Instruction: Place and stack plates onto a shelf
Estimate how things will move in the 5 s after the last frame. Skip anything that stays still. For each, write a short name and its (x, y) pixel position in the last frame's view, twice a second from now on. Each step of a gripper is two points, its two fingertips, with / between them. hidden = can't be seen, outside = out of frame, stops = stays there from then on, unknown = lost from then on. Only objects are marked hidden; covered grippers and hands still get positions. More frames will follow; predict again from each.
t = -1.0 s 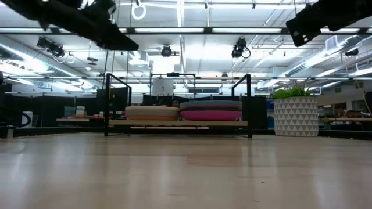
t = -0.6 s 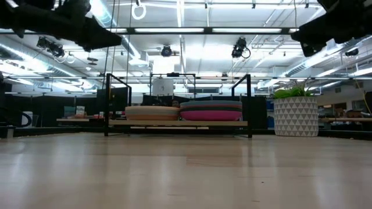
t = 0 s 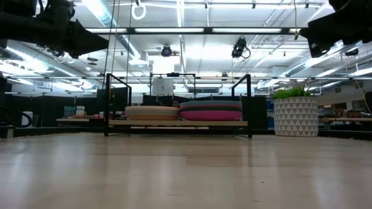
robot's left gripper: (109, 46)/(109, 43) (107, 52)/(107, 49) (108, 62)/(108, 61) stops
robot's right gripper: (307, 27)/(300, 33) (305, 44)/(300, 48) (302, 50)/(298, 54) (301, 47)/(297, 52) stops

